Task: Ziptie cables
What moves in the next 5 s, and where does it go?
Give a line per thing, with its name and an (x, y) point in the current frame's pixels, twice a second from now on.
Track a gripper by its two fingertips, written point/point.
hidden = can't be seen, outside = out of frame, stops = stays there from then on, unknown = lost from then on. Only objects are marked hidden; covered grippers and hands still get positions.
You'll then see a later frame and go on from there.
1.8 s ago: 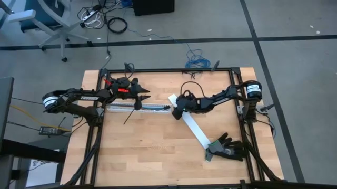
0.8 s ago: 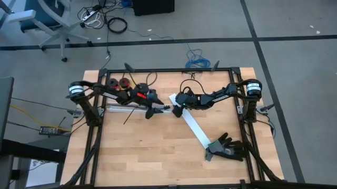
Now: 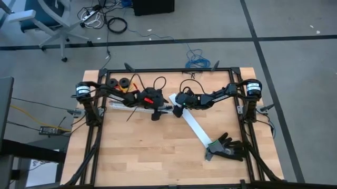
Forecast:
white duct cover: (191, 121) (191, 121) (194, 117) (197, 114) (197, 113) (197, 113) (197, 113) (197, 113) (197, 112) (197, 110) (197, 108)
robot's right gripper: (176, 107)/(181, 100) (175, 107)/(180, 100) (176, 106)/(180, 99) (179, 96)/(183, 88) (175, 99)/(177, 91) (176, 98)/(179, 91) (180, 98)/(185, 92) (180, 102)/(186, 95) (180, 104)/(185, 97) (179, 103)/(182, 98) (179, 102)/(181, 97)

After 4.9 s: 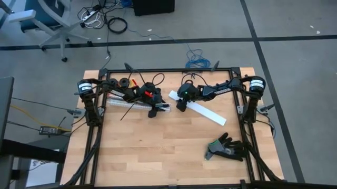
robot's right gripper: (179, 103)/(181, 97) (178, 103)/(181, 97) (177, 102)/(180, 97) (178, 100)/(179, 95) (178, 101)/(180, 95) (175, 104)/(178, 94) (174, 104)/(176, 98) (174, 104)/(176, 98) (175, 99)/(177, 94) (172, 105)/(173, 99) (173, 108)/(174, 103)

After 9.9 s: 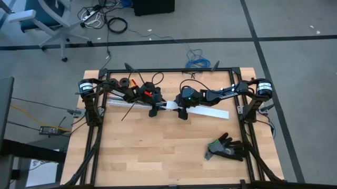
robot's right gripper: (173, 110)/(173, 102) (171, 109)/(171, 101) (168, 105)/(169, 101) (168, 104)/(168, 103) (169, 103)/(169, 103) (170, 102)/(170, 102) (170, 102)/(170, 102) (169, 105)/(169, 105) (163, 107)/(163, 107) stops

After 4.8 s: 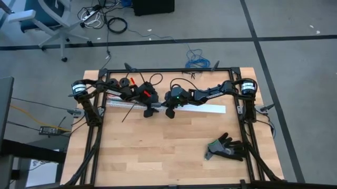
robot's right gripper: (163, 108)/(163, 108) (164, 108)/(164, 108) (162, 107)/(162, 107) (155, 104)/(155, 104) (165, 107)/(165, 107) (158, 107)/(158, 107) (159, 107)/(159, 107) (159, 107)/(159, 107) (159, 107)/(159, 107) (156, 106)/(156, 106) (160, 105)/(160, 105)

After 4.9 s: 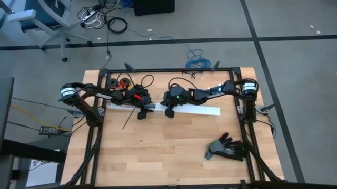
robot's left gripper: (154, 105)/(153, 111) (154, 104)/(154, 111) (155, 104)/(154, 111) (156, 102)/(155, 110) (151, 99)/(151, 108) (147, 100)/(148, 110) (147, 99)/(147, 109) (150, 101)/(150, 109) stops
robot's right gripper: (159, 104)/(159, 104) (166, 107)/(166, 107) (160, 109)/(160, 108) (159, 107)/(159, 107) (159, 107)/(159, 107) (159, 107)/(159, 107) (158, 107)/(158, 107) (158, 107)/(158, 107) (159, 108)/(159, 108) (152, 100)/(152, 100) (165, 105)/(165, 105)

